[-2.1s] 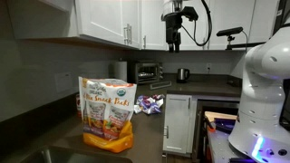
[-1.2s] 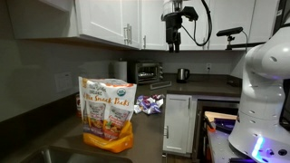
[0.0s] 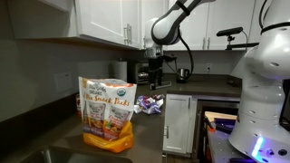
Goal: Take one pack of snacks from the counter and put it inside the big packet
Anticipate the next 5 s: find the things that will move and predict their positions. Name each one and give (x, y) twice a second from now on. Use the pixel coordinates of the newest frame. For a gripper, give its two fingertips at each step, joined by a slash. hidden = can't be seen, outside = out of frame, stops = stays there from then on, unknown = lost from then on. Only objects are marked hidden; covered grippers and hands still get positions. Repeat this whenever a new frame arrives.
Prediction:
black robot gripper: (153, 89)/(159, 86) (151, 99)/(157, 94) (149, 109)/(155, 103) (148, 116)/(153, 109) (151, 110)/(152, 103) (153, 104)/(152, 98) (152, 111)/(150, 104) (146, 115)/(146, 108) (145, 115)/(146, 109) (145, 115)/(147, 110) (147, 110)/(148, 107)

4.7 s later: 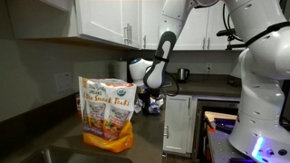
purple and white snack pack: (152, 109) (153, 106) (156, 100) (159, 91) (155, 86) (149, 79) (143, 73) (136, 72) (127, 74) (118, 75) hidden
black robot gripper: (145, 115)/(147, 110) (147, 108)/(148, 105) (149, 100)/(150, 99) (150, 92)/(151, 91) (144, 89)/(146, 87) (137, 84)/(139, 83) (132, 79)/(134, 78) (126, 77)/(128, 76) (117, 76)/(119, 75) (109, 75)/(111, 74) (109, 81)/(112, 79)

